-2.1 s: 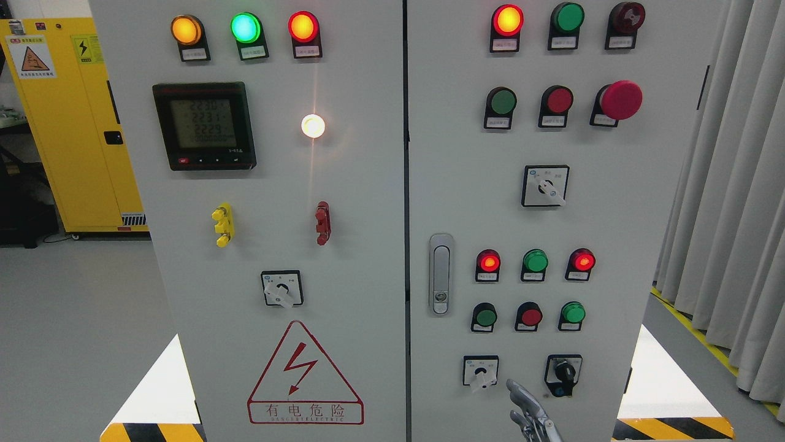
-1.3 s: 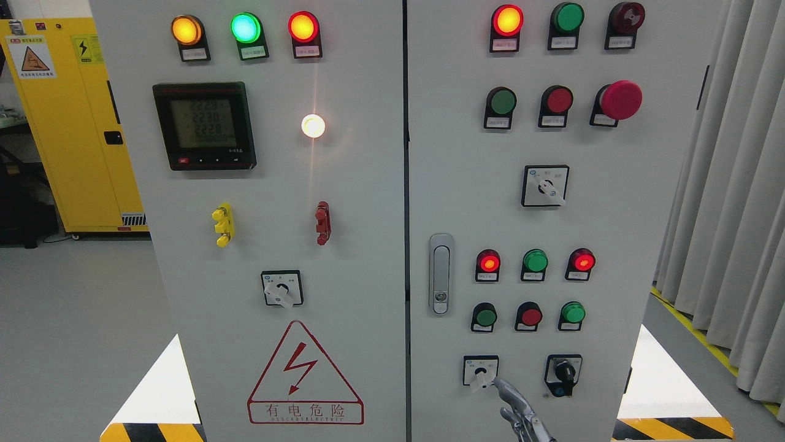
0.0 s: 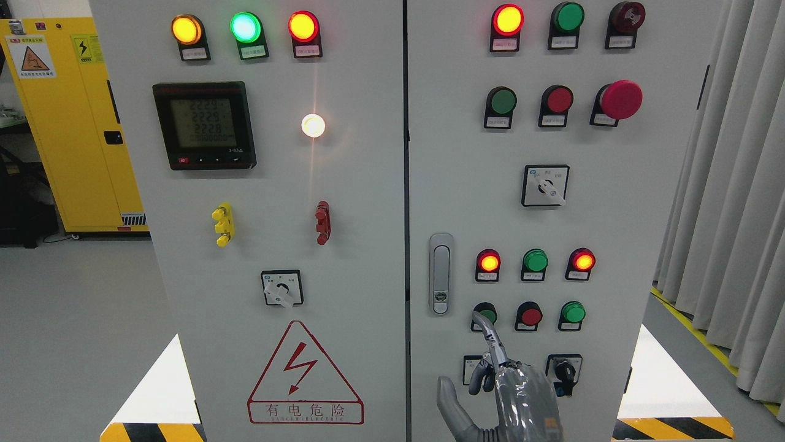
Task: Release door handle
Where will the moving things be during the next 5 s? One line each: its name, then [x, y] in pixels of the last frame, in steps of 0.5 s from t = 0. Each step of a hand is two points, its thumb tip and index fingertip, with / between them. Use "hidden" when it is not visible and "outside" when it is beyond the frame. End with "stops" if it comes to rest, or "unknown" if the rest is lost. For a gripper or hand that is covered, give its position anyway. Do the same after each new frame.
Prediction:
grey robot hand: [443, 378]/[475, 314] [421, 374]/[445, 307] [420, 367]/[442, 302] [418, 360]/[439, 297] [419, 359]/[438, 297] [421, 358]/[438, 296] [422, 355]/[439, 295] [423, 354]/[439, 293] [421, 356]/[439, 294] [421, 360]/[439, 295] [422, 364]/[439, 296]

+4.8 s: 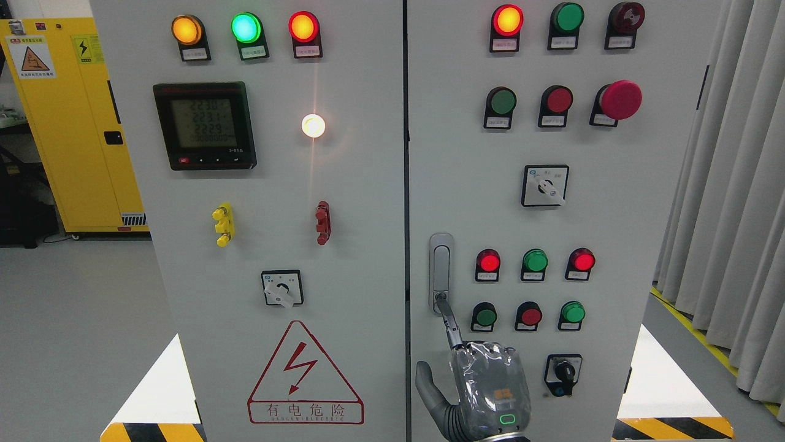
grey robot hand: [422, 363]/[439, 296] [422, 365]/[439, 297] [422, 367]/[439, 298] [422, 369]/[439, 301] [423, 369]/[441, 304] [422, 370]/[442, 305] [428, 369]/[441, 327] [431, 363]/[443, 356] [425, 351]/[449, 359] [417, 336]/[456, 346] [412, 320]/[463, 332]

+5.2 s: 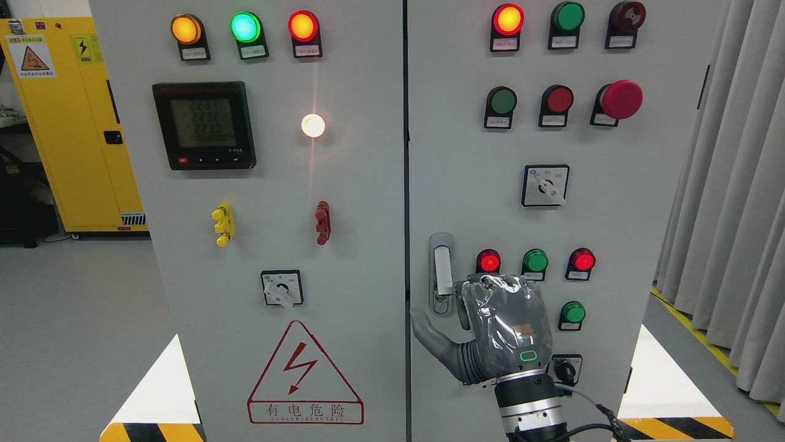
grey robot hand: [415, 312]/[465, 325] [420, 301]/[468, 318] [425, 296]/[469, 314] [427, 291]/[470, 311] [427, 289]/[470, 309] [430, 287]/[470, 308] [434, 283]/[470, 308] [436, 282]/[471, 308] [440, 282]/[474, 309] stops

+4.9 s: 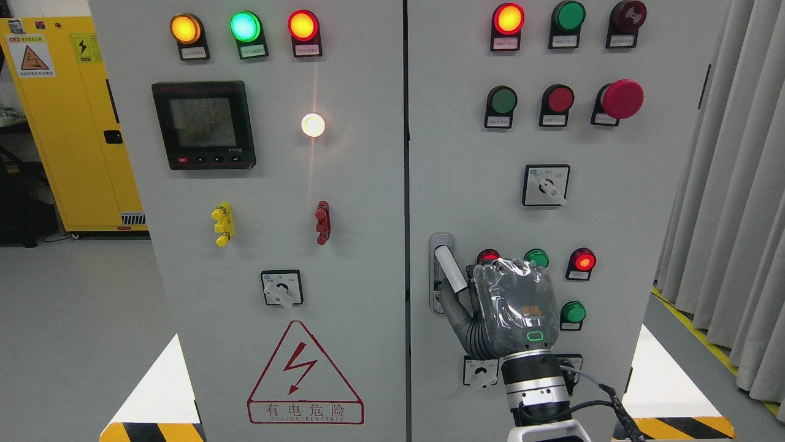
grey robot hand: [444, 282]/[477, 309] [446, 281]/[481, 308] [448, 282]/[485, 307] [448, 282]/[487, 307] [448, 282]/[489, 307] [450, 281]/[490, 306] [453, 279]/[491, 305] [455, 277]/[492, 304] [457, 277]/[494, 303] stops

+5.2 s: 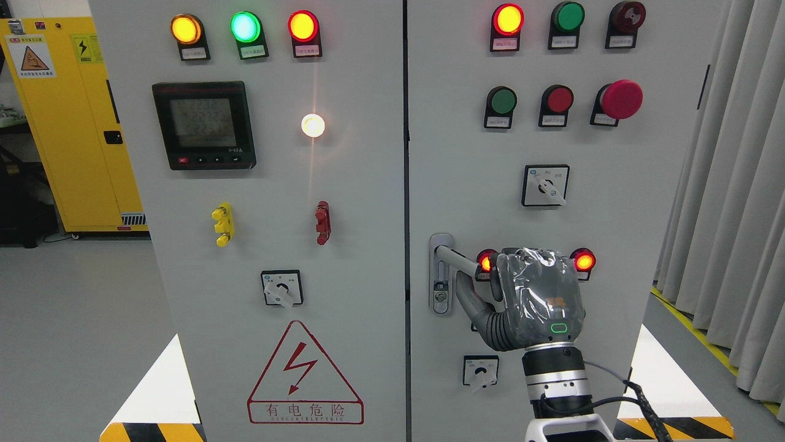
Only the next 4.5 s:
grey robot hand: [460, 273]/[498, 300] [461, 272]/[499, 299] [462, 271]/[500, 298] [463, 270]/[502, 296] [465, 270]/[504, 297] [468, 288]/[505, 314] [478, 311]/[508, 319] [494, 327]/[516, 300] [513, 326]/[538, 261] [518, 324]/[551, 249]

